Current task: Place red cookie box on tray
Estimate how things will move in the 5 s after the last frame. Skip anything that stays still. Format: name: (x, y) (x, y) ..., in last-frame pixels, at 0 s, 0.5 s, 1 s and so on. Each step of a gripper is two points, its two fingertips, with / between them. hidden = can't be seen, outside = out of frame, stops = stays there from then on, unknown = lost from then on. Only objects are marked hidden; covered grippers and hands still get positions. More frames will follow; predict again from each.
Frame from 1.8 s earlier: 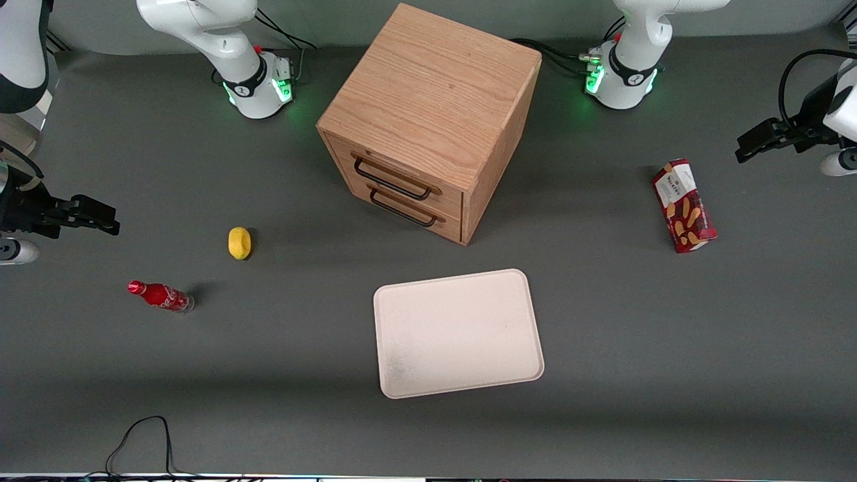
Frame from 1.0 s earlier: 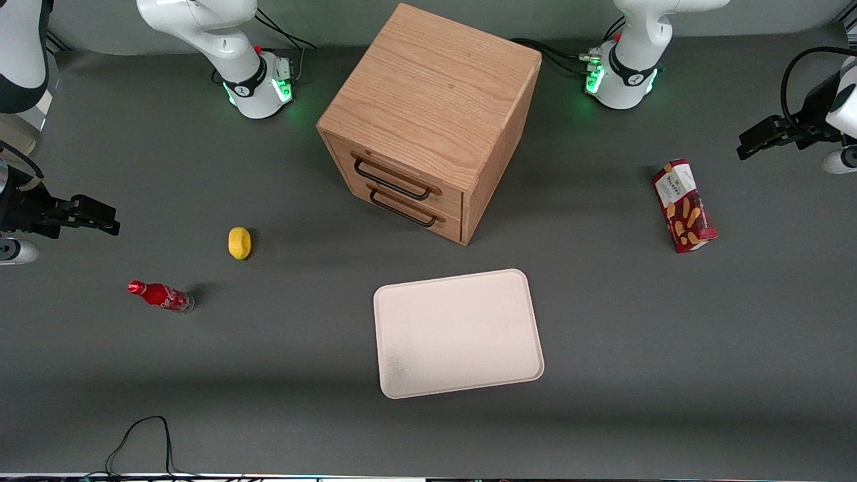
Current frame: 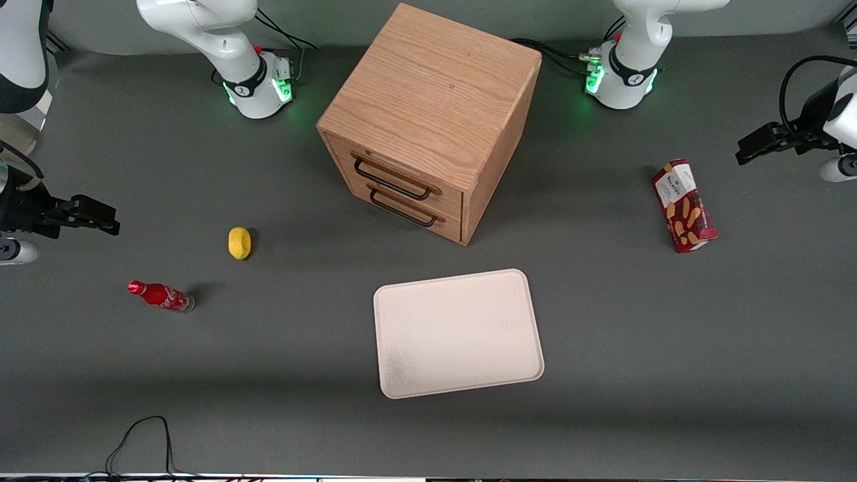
gripper: (741, 160)/(795, 150) (737, 157)/(791, 147) (739, 154)/(793, 143) (753, 118)/(807, 106) (747, 98)/(798, 87) (707, 152)/(748, 143) (686, 182)/(724, 174) (688, 200)/(723, 193) (686, 201)/(720, 194) (676, 205)/(710, 198) (680, 209)/(704, 204)

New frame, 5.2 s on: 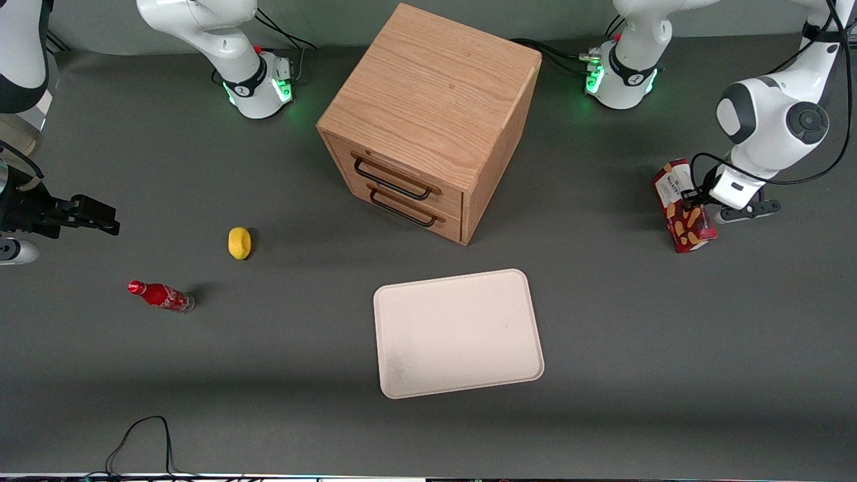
red cookie box: (684, 206) (686, 206) (725, 180) (730, 177) (724, 181) (638, 212) (552, 255) (527, 291) (527, 323) (528, 328) (529, 330)
gripper: (686, 208)/(696, 206) (690, 207)/(691, 207) (721, 188)/(723, 188) (800, 145)/(802, 145) (783, 160)/(785, 159) (645, 219)/(646, 218) (558, 254)/(559, 254) (528, 305)/(530, 305) (532, 330)/(533, 330) stops

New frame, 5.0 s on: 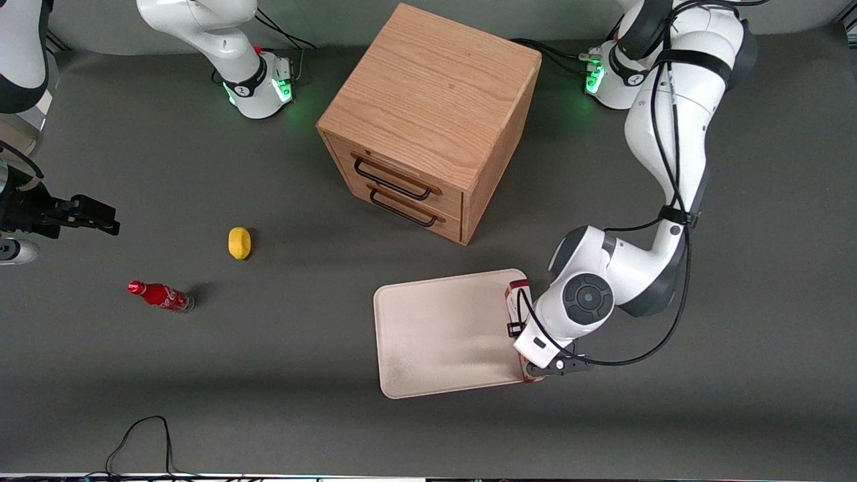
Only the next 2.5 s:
gripper: (527, 334)/(537, 332) (516, 337)/(555, 332) (550, 322)/(594, 316) (609, 273)/(657, 269) (680, 226)/(731, 220) (717, 199)/(769, 187)

